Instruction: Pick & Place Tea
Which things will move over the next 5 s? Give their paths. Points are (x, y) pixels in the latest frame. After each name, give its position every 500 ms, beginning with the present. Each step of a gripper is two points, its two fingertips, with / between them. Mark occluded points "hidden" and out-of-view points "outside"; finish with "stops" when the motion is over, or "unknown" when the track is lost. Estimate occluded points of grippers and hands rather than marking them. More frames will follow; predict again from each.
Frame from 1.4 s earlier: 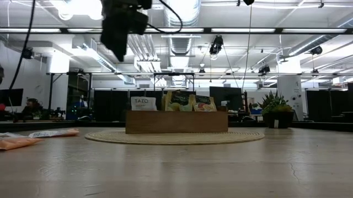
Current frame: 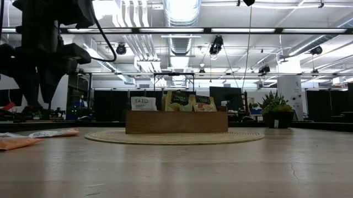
white and orange tea packet: (54, 133) (54, 133) (54, 133) (54, 133) (54, 133) (55, 133) (55, 133) (66, 122) (95, 96) (126, 64) (167, 31)
robot's left gripper: (36, 101)/(48, 100) (26, 110)/(41, 109) (31, 128)/(48, 126) (24, 123)/(40, 122) (34, 124)/(47, 123) (28, 137)/(39, 137) (32, 139)/(32, 139) (56, 107)/(56, 107) (83, 83)/(83, 83) (116, 55)/(116, 55) (157, 18)/(157, 18)

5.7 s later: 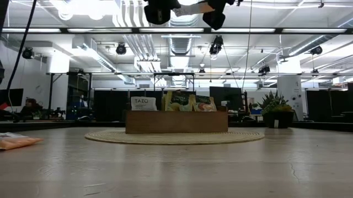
robot's left gripper: (178, 6)/(178, 6) (179, 6)/(179, 6) (179, 4)/(179, 4) (156, 10)/outside (165, 8)/outside outside outside outside outside outside outside
robot's right gripper: outside/(197, 3) outside/(194, 11) (197, 5)/(197, 6) outside outside outside outside outside stops

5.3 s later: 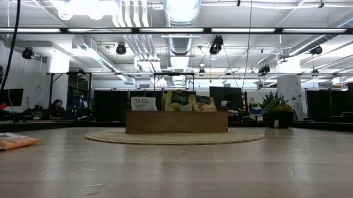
white and orange tea packet: hidden hidden (162, 27) (151, 69) (147, 92) (145, 101) (144, 109) (145, 112) stops
robot's left gripper: outside outside (154, 26)/(154, 26) (146, 63)/(146, 63) (144, 84)/(144, 84) (140, 95)/(140, 95) (142, 99)/(142, 99) (140, 96)/(140, 96) (128, 70)/(129, 69) (86, 48)/(87, 45) (32, 62)/(33, 59)

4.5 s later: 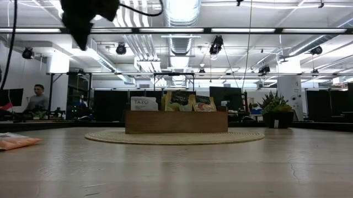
white and orange tea packet: (7, 137) (7, 137) (7, 137) (7, 137) (7, 137) (7, 137) (7, 137) (42, 113) (89, 84) (137, 75) (152, 83)
robot's left gripper: (86, 48)/(87, 45) (32, 62)/(33, 59) outside (24, 97)/(17, 95) (3, 109)/outside (15, 129)/outside (13, 137)/outside (7, 135)/(6, 135) (100, 81)/(100, 81) (138, 76)/(138, 76) (155, 77)/(155, 77)

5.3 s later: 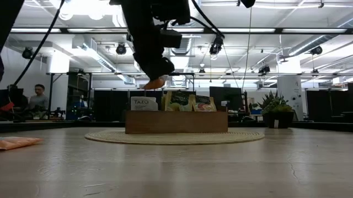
white and orange tea packet: (156, 83) (148, 84) (146, 85) (146, 89) (144, 100) (145, 109) stops
robot's left gripper: (156, 80)/(156, 80) (147, 78)/(147, 78) (146, 83)/(146, 83) (146, 87)/(146, 87) (145, 86)/(147, 90) (144, 85)/(147, 88) (152, 66)/(154, 66) (145, 67)/(143, 64) (145, 85)/(143, 86) (148, 89)/(148, 88) (145, 90)/(144, 88)

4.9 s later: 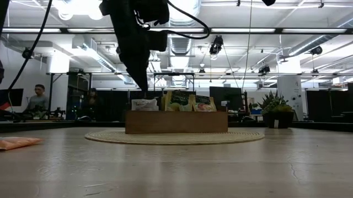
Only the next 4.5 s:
robot's left gripper: (146, 90)/(146, 88) (143, 101)/(142, 100) (142, 104)/(141, 105) (141, 110)/(140, 111) (144, 102)/(144, 102) (141, 103)/(141, 103) (142, 100)/(142, 99) (151, 80)/(151, 78) (145, 97)/(145, 97) (145, 114)/(145, 114)

